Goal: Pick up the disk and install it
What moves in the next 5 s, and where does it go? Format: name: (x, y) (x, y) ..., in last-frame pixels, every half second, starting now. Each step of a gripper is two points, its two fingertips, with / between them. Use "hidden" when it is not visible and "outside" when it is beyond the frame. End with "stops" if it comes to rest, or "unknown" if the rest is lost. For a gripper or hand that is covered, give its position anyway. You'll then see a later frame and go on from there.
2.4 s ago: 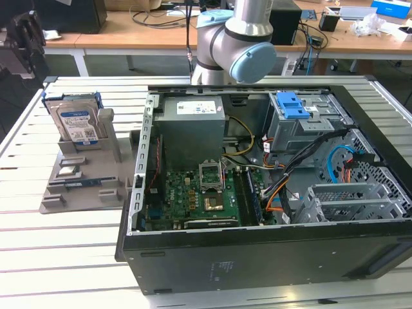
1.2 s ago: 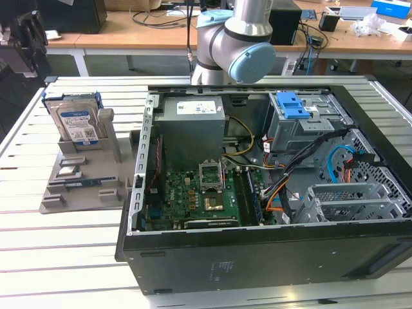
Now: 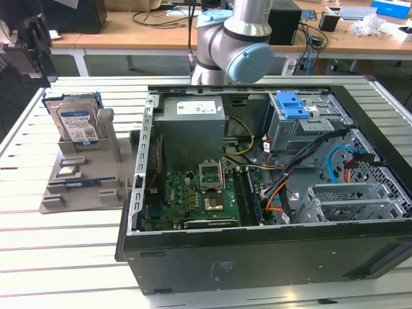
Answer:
robot gripper: (43, 88)/(52, 78) (45, 90)/(54, 80) (47, 93)/(56, 82) (47, 95)/(56, 85) (53, 107)/(61, 96) (59, 119)/(66, 108) (60, 119)/(67, 109) stops

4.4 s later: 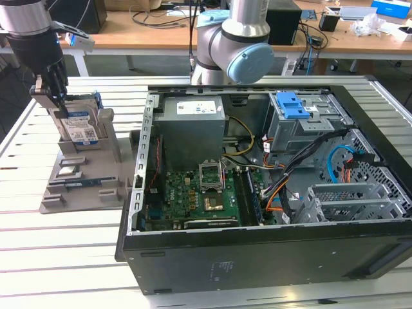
hard disk in blue caddy: (78, 122) (78, 122) (77, 120) (77, 118) (76, 115) (75, 111) (74, 108) (72, 105) (70, 101) (69, 96) (67, 92)
robot gripper: (62, 118)/(65, 111) (62, 118)/(65, 111) (61, 117)/(65, 110) (60, 114)/(63, 108) (58, 111)/(62, 104) (56, 107)/(60, 101) (54, 103)/(58, 97) (53, 99)/(57, 93) (51, 95)/(54, 89) (48, 90)/(52, 84) (46, 85)/(51, 80)

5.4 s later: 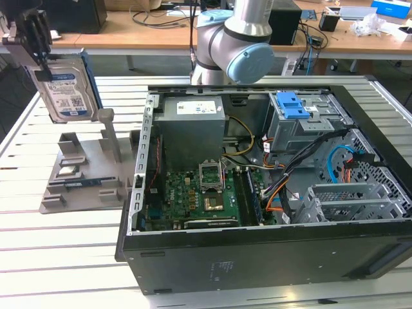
hard disk in blue caddy: (66, 88) (65, 84) (63, 78) (61, 73) (58, 68) (56, 62) (54, 56) (51, 50) (49, 43) (46, 35) (43, 28)
robot gripper: (44, 81)/(49, 76) (42, 76)/(47, 71) (40, 70)/(44, 65) (37, 64)/(41, 59) (34, 58)/(39, 54) (31, 52)/(36, 47) (28, 47)/(33, 42) (25, 40)/(30, 36) (22, 32)/(27, 29) (18, 24)/(23, 20) (14, 15)/(19, 12)

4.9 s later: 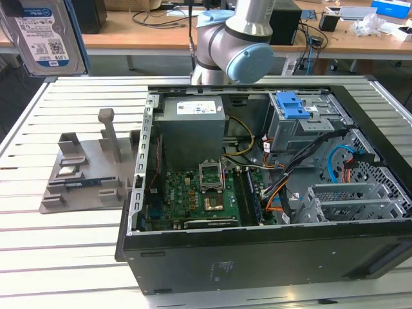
hard disk in blue caddy: (43, 29) (41, 23) (37, 14) (34, 6) (34, 5) (35, 3) (35, 2) (42, 1) (58, 2) (74, 2) (90, 3)

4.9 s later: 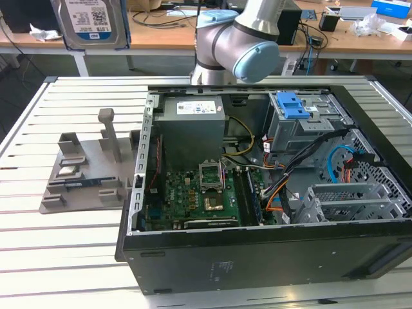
hard disk in blue caddy: (87, 3) (103, 3) (119, 4) (135, 4) (150, 4) (165, 5) (180, 5) (194, 6) (201, 8) (207, 10) (212, 14)

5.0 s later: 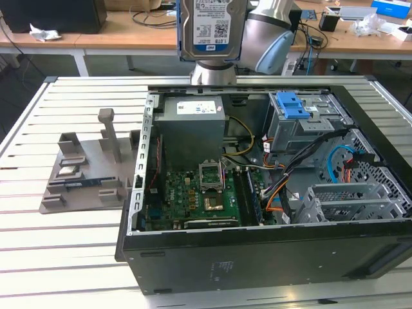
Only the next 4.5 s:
hard disk in blue caddy: (212, 14) (216, 20) (219, 26) (223, 32) (226, 39) (230, 44) (233, 49) (237, 53) (241, 56) (244, 59)
robot gripper: outside outside outside outside (210, 19)/(210, 15) (214, 25)/(213, 20) (217, 30)/(217, 25) (221, 35)/(220, 30) (224, 39)/(223, 34) (227, 43)/(226, 37)

